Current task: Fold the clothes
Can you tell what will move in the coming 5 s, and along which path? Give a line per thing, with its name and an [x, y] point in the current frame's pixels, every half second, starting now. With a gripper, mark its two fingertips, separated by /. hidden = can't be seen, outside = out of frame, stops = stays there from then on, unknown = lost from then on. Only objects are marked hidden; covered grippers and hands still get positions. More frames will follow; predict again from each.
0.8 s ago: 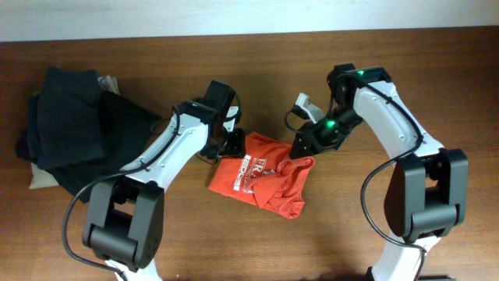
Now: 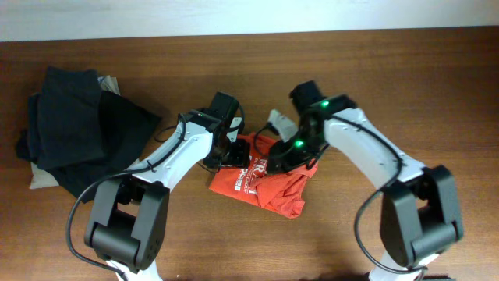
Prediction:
red printed T-shirt: [264, 175] [264, 176] [265, 177] [230, 170] [143, 151] [56, 131] stops
robot's left gripper: [229, 164]/[250, 164] [228, 162]/[249, 162] [229, 143]/[257, 148] [206, 127]/[206, 127] [17, 82]/[19, 82] outside/[12, 83] [64, 122]/[94, 104] [137, 134]/[176, 129] [110, 190]/[159, 190] [111, 194]/[159, 194] [111, 195]/[159, 194]
robot's right gripper: [269, 170]/[280, 166] [320, 187]/[330, 186] [322, 179]/[333, 179] [322, 178]/[332, 178] [322, 178]/[332, 178] [322, 179]/[332, 179] [322, 179]/[332, 179] [322, 148]/[353, 152] [356, 173]/[397, 173] [358, 185]/[399, 186] [338, 175]/[380, 164]

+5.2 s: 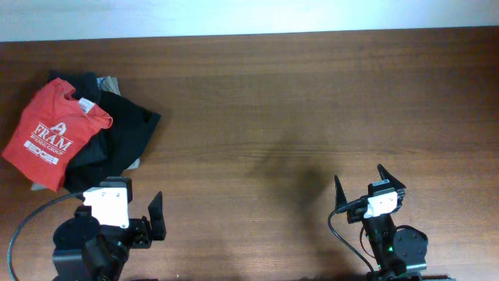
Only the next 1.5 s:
robot's left gripper: [111, 195]/[159, 194] [114, 199]/[161, 199] [131, 177]/[174, 180] [131, 177]/[174, 180]

